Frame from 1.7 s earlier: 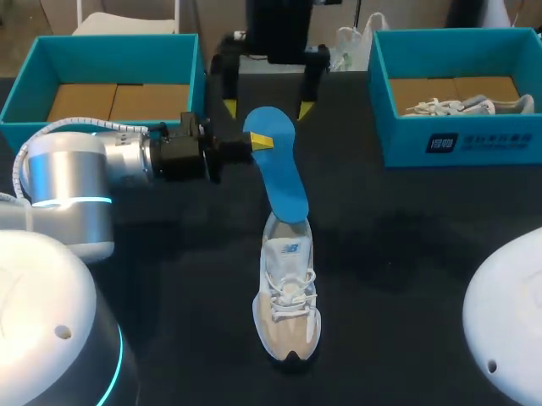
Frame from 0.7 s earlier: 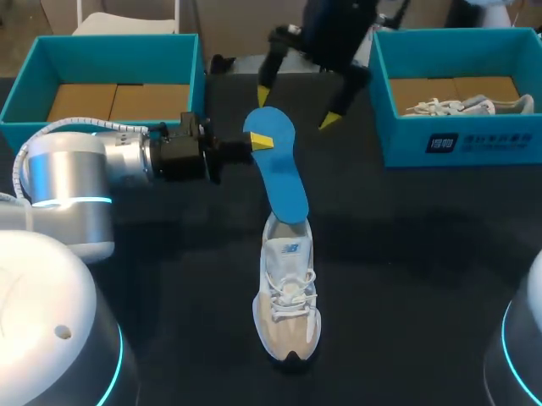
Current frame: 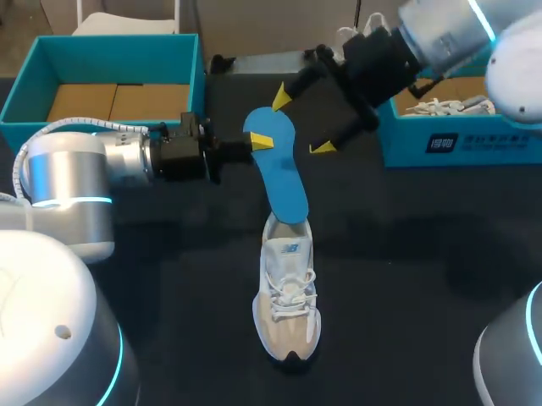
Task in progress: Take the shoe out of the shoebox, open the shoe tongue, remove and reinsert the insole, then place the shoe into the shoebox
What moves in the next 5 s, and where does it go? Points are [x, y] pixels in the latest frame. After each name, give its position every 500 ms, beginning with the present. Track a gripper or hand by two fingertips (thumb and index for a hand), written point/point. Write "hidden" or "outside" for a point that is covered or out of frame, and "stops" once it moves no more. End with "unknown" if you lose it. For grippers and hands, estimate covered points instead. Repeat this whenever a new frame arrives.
blue and black insole: [277, 163] [258, 146] [244, 129] [239, 118] [236, 117] [232, 123] [232, 132] [231, 141] [239, 143] [246, 146] [252, 144]
robot's left gripper: [272, 146]/[272, 144] [259, 136]/[258, 135] [240, 126]/[239, 126] [241, 123]/[241, 125] [239, 130]/[239, 133] [222, 128]/[222, 131] [224, 134]/[224, 137] [227, 137]/[227, 139] [238, 136]/[238, 139] [244, 138]/[244, 141] [251, 138]/[251, 140]
robot's right gripper: [275, 112]/[309, 148] [284, 107]/[303, 150] [288, 106]/[299, 151] [290, 110]/[299, 155] [290, 110]/[299, 154] [290, 110]/[299, 155] [290, 110]/[299, 154] [290, 110]/[299, 154] [289, 112]/[298, 156] [265, 135]/[273, 169] [256, 145]/[260, 163]

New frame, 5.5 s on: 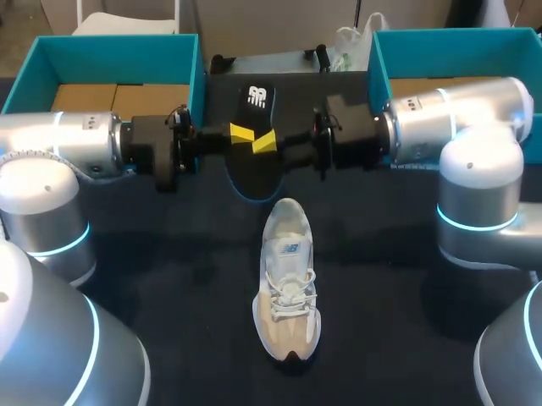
blue and black insole: [254, 145] [254, 145] [255, 143] [262, 141] [271, 141] [277, 140] [278, 142] [283, 147] [280, 146] [277, 151] [277, 153]
robot's left gripper: [253, 139]/[253, 141] [253, 139]/[253, 141] [253, 139]/[253, 141] [241, 135]/[238, 159] [242, 137]/[230, 181] [238, 150]/[226, 200] [236, 160]/[228, 208] [236, 178]/[230, 223] [243, 197]/[235, 238] [253, 209]/[245, 248] [254, 213]/[249, 252]
robot's right gripper: [253, 151]/[256, 163] [254, 155]/[255, 161] [254, 157]/[254, 159] [264, 152]/[264, 153] [270, 155]/[271, 156] [278, 158]/[278, 158] [280, 165]/[281, 166] [285, 172]/[285, 172] [280, 173]/[280, 173] [277, 179]/[277, 179] [276, 182]/[277, 182]

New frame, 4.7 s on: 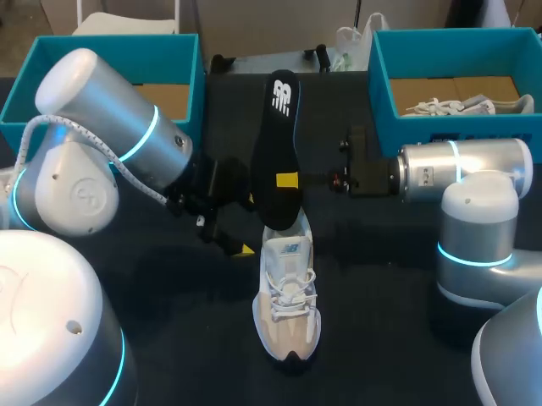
blue and black insole: [277, 153] [278, 153] [279, 153] [280, 153] [283, 154] [286, 156] [287, 157] [287, 163] [286, 174] [284, 184] [284, 193]
robot's right gripper: [277, 182]/[277, 182] [277, 185]/[278, 185] [278, 185]/[278, 184] [280, 185]/[281, 185] [283, 186]/[283, 185] [287, 188]/[287, 188] [286, 187]/[286, 187] [284, 193]/[284, 193] [287, 201]/[287, 200] [285, 214]/[285, 213] [284, 228]/[284, 227]

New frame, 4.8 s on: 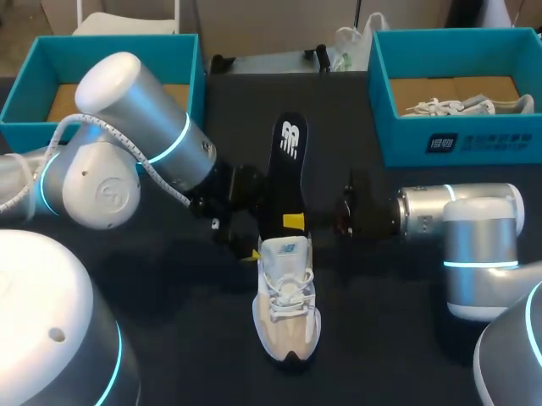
blue and black insole: [284, 190] [285, 196] [286, 202] [287, 203] [287, 202] [288, 206] [288, 215] [287, 224] [287, 234] [287, 244] [287, 255]
robot's right gripper: [283, 221]/[283, 220] [285, 238]/[285, 237] [280, 240]/[280, 237] [277, 231]/[275, 226] [276, 214]/[275, 211] [275, 216]/[275, 215] [275, 240]/[275, 239] [272, 238]/[271, 233] [272, 223]/[272, 218] [272, 213]/[272, 212] [273, 242]/[273, 242]

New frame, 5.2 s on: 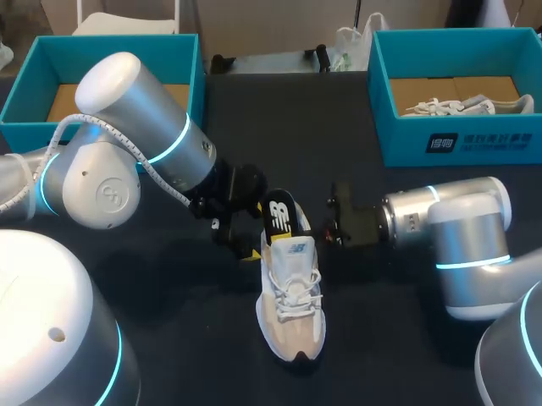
blue and black insole: [287, 260] [288, 258] [289, 263] [289, 266] [289, 269] [290, 277] stops
hand on the left: outside outside outside outside outside outside outside outside [48, 41]/[41, 51] [47, 52]/[41, 63] outside
hand on the right: outside outside outside outside outside outside outside [142, 20]/[152, 29] [142, 30]/[152, 40] [141, 31]/[149, 41] [137, 30]/[144, 40]
robot's left gripper: [260, 220]/[257, 257] [260, 220]/[257, 257] [260, 220]/[257, 257] [260, 220]/[257, 257] [260, 220]/[257, 257] [260, 220]/[257, 257] [260, 220]/[257, 257] [259, 218]/[256, 256] [249, 211]/[246, 249] [233, 205]/[230, 242] [197, 187]/[186, 223]
robot's right gripper: [272, 244]/[272, 244] [270, 229]/[271, 225] [274, 227]/[274, 226] [272, 245]/[272, 245] [270, 231]/[270, 227] [274, 227]/[274, 227] [272, 245]/[272, 244] [270, 229]/[272, 225] [283, 223]/[285, 218] [296, 201]/[297, 198] [307, 171]/[314, 171]

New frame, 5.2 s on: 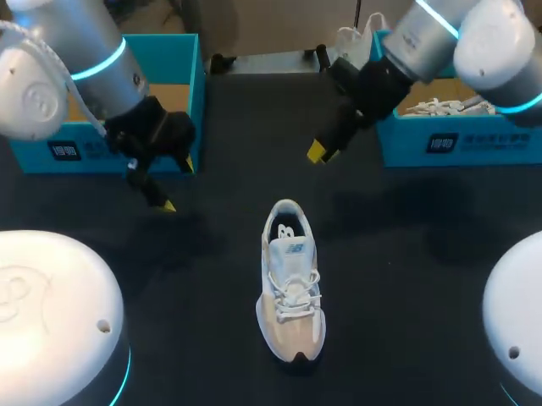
hand on the right: outside outside outside outside [111, 16]/[122, 25] [140, 28]/[149, 36] [152, 32]/[159, 41] stops
robot's left gripper: [188, 176]/[173, 211] [163, 150]/[140, 182] [157, 141]/[130, 173] [128, 115]/[95, 142] stops
robot's right gripper: [311, 162]/[320, 162] [313, 153]/[313, 153] [316, 159]/[316, 159] [292, 192]/[292, 192] [283, 190]/[283, 190] [278, 212]/[278, 212] [291, 226]/[291, 226] [293, 235]/[293, 235] [300, 237]/[300, 237] [293, 244]/[293, 244] [278, 239]/[278, 239]

